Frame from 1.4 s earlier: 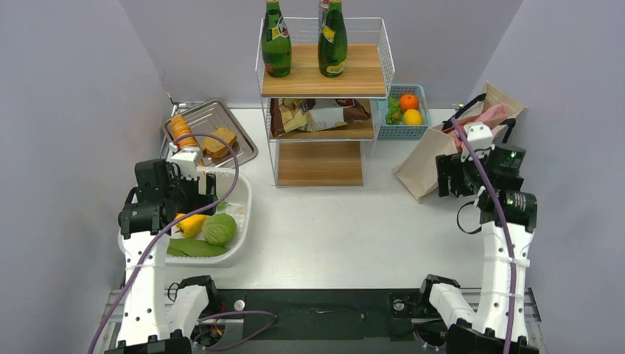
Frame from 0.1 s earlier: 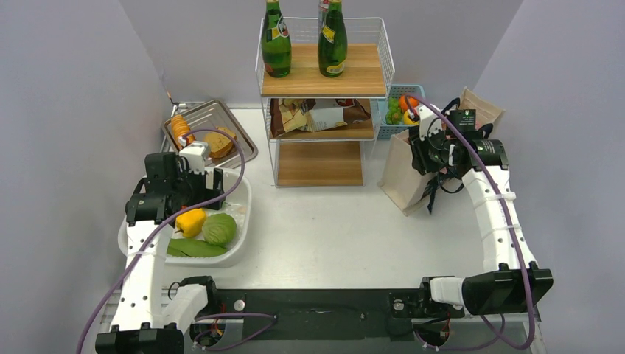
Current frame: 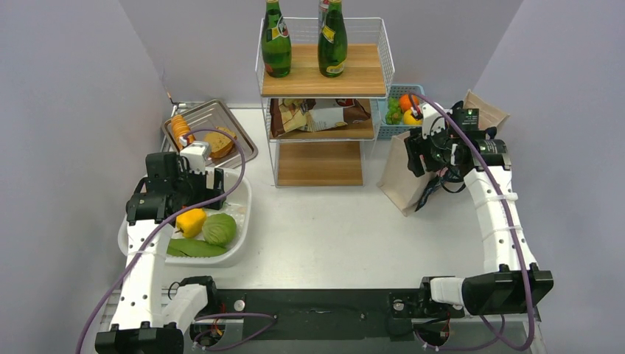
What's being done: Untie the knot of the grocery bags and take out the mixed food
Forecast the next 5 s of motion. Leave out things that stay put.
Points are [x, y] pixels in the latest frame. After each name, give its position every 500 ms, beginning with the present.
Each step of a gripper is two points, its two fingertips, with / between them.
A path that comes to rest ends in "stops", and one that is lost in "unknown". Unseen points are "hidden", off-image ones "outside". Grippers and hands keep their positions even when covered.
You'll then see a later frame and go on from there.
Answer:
pink plastic bag: hidden hidden [436, 153] [438, 149] [449, 131] [440, 136] [400, 183] [370, 225] [338, 238] [329, 240] [325, 236]
robot's left gripper: [196, 192]/[226, 197] [198, 191]/[227, 197] [196, 189]/[225, 195] [193, 189]/[223, 195] [194, 189]/[224, 194] [194, 182]/[224, 187] [203, 178]/[231, 185] [217, 185]/[241, 201] [220, 184]/[243, 198] [220, 182]/[244, 195] [246, 176]/[259, 200]
robot's right gripper: [410, 166]/[429, 157] [463, 131]/[495, 125] [430, 139]/[457, 132] [445, 149]/[447, 149] [478, 104]/[481, 103] [483, 90]/[487, 90] [424, 144]/[426, 142] [365, 207]/[366, 205] [331, 209]/[332, 207] [319, 215]/[330, 184] [357, 210]/[369, 182]

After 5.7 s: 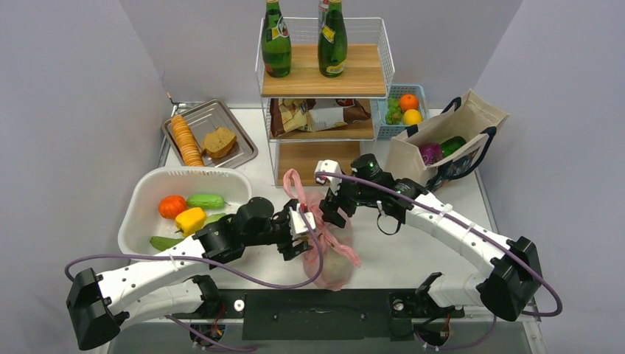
pink plastic bag: [325, 236] [320, 229] [316, 230] [316, 231] [316, 231] [316, 227] stops
robot's left gripper: [307, 221]/[313, 246] [300, 225]/[301, 227] [268, 225]/[269, 228] [277, 208]/[281, 230] [294, 211]/[296, 224] [271, 200]/[272, 203] [267, 203]/[268, 205] [279, 208]/[279, 210] [260, 202]/[261, 205] [291, 141]/[303, 173] [327, 186]/[327, 210]
robot's right gripper: [322, 218]/[329, 195] [332, 211]/[333, 209] [366, 204]/[367, 203] [344, 210]/[352, 189] [323, 202]/[328, 186] [355, 184]/[356, 183] [369, 206]/[380, 187] [342, 188]/[344, 183] [377, 179]/[379, 178] stops

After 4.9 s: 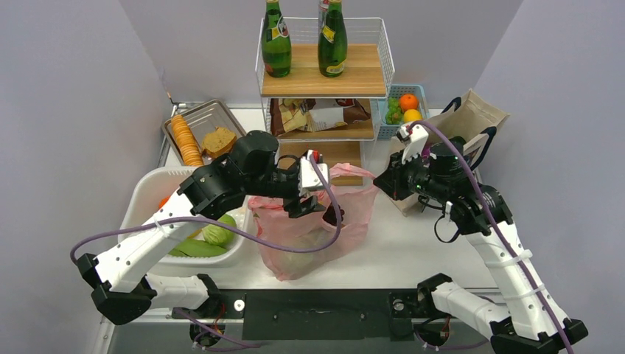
pink plastic bag: [314, 226] [315, 226] [315, 223] [334, 208] [334, 215] [330, 222] [327, 226] [326, 230] [325, 234] [329, 233] [334, 232]
watermelon slice: hidden hidden hidden hidden [327, 223] [327, 228] [326, 230] [326, 233] [325, 235] [329, 234] [333, 232]
dark red grapes: [334, 215] [334, 216] [338, 213] hidden [349, 225] [348, 226] [342, 223] [341, 227] [341, 231] [346, 230] [351, 230]
yellow mango: hidden hidden [332, 202] hidden [353, 212] [351, 213] [348, 211] [349, 212] [350, 213] [353, 211] [357, 209]
white mushroom: hidden hidden hidden hidden [343, 234] [342, 238] hidden hidden [330, 251] [336, 251] [343, 251]
robot's left gripper: [325, 184]/[326, 208] [338, 186]/[335, 213] [334, 178]/[334, 201] [309, 182]/[309, 185] [287, 256]/[285, 259] [283, 264]/[282, 267] [262, 270]/[258, 275] [283, 217]/[282, 243] [301, 195]/[311, 224] [294, 192]/[295, 195] [322, 206]/[328, 238]
robot's right gripper: [374, 181]/[376, 180] [377, 179]/[378, 178] [379, 178]/[381, 178] [416, 186]/[418, 186] [392, 197]/[414, 183] [343, 193]/[363, 171] [368, 201]/[369, 200] [362, 196]/[364, 194] [362, 193]/[363, 191] [367, 184]/[368, 182] [368, 195]/[369, 193]

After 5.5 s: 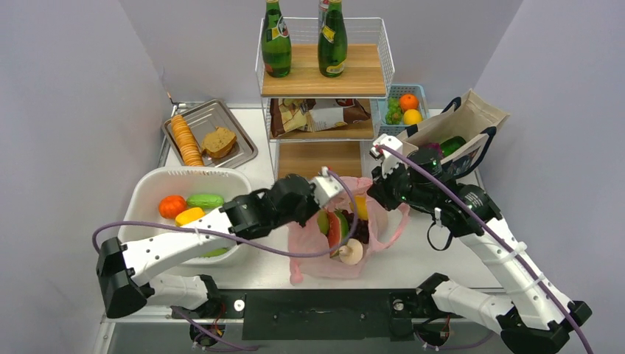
beige canvas tote bag: [439, 153] [439, 153] [439, 153] [439, 153] [439, 153] [439, 153] [439, 153] [439, 153] [439, 153] [448, 157] [454, 159]
pink plastic bag: [339, 230] [335, 240] [328, 235] [326, 232] [327, 238] stops
watermelon slice: [337, 230] [324, 243] stops
dark red grapes: [357, 230] [344, 235] [337, 234] stops
yellow mango: [360, 207] hidden [341, 211] stops
robot's left gripper: [315, 201]/[318, 205] [298, 200]/[298, 202] [281, 198]/[282, 200] [286, 175]/[293, 205] [316, 236]/[314, 248] [287, 257]/[282, 270] [315, 233]/[315, 246] [327, 231]/[327, 245] stops
robot's right gripper: [368, 191]/[369, 190] [365, 204]/[366, 202] [352, 219]/[353, 217] [354, 209]/[355, 208] [352, 216]/[353, 215] [353, 217]/[355, 215] [354, 215]/[355, 213] [395, 167]/[412, 156] [413, 166]/[430, 157] [474, 185]/[477, 183] [504, 197]/[529, 186]

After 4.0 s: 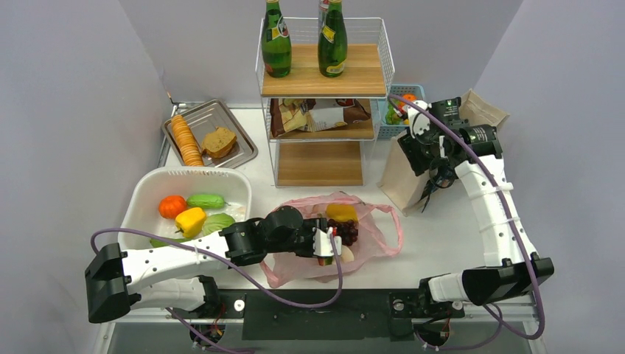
beige canvas tote bag: [439, 153] [449, 157] [454, 159] [454, 159] [454, 159] [454, 159] [456, 160] [467, 163] [474, 165] stops
robot's left gripper: [327, 229]/[327, 244] [327, 228]/[328, 243] [327, 228]/[327, 244] [324, 227]/[325, 244] [323, 225]/[324, 242] [323, 224]/[324, 241] [323, 224]/[324, 241] [322, 223]/[323, 243] [314, 204]/[320, 228] [270, 168]/[286, 186] [246, 165]/[266, 178]
robot's right gripper: [414, 167]/[429, 158] [480, 186]/[482, 185] [500, 196]/[524, 184] [452, 192]/[470, 178] [506, 196]/[508, 194] [463, 191]/[488, 165] [461, 188]/[463, 186] [490, 203]/[510, 181] [401, 163]/[422, 135] [341, 236]/[341, 218] [322, 242]/[321, 218]

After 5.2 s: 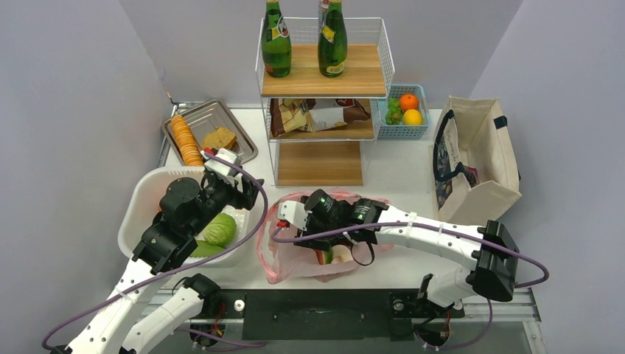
watermelon slice: [320, 246] [327, 245] [343, 243] [358, 241] [392, 182] [424, 121] [409, 91] [391, 103] [384, 106] stops
robot's left gripper: [242, 167]/[263, 179] [237, 168]/[259, 179] [240, 170]/[261, 180] [247, 173]/[266, 188] [252, 174]/[271, 189] [254, 173]/[272, 188] [244, 174]/[263, 188] [241, 176]/[260, 190] [244, 178]/[263, 194] [272, 187]/[283, 209] [255, 185]/[274, 203]
robot's right gripper: [312, 240]/[316, 215] [315, 244]/[320, 224] [321, 235]/[324, 225] [344, 227]/[348, 216] [376, 170]/[387, 159] [445, 105]/[460, 104] [420, 73]/[431, 73] [400, 78]/[410, 79] [388, 81]/[409, 84] [409, 87]/[433, 91] [363, 187]/[378, 163]

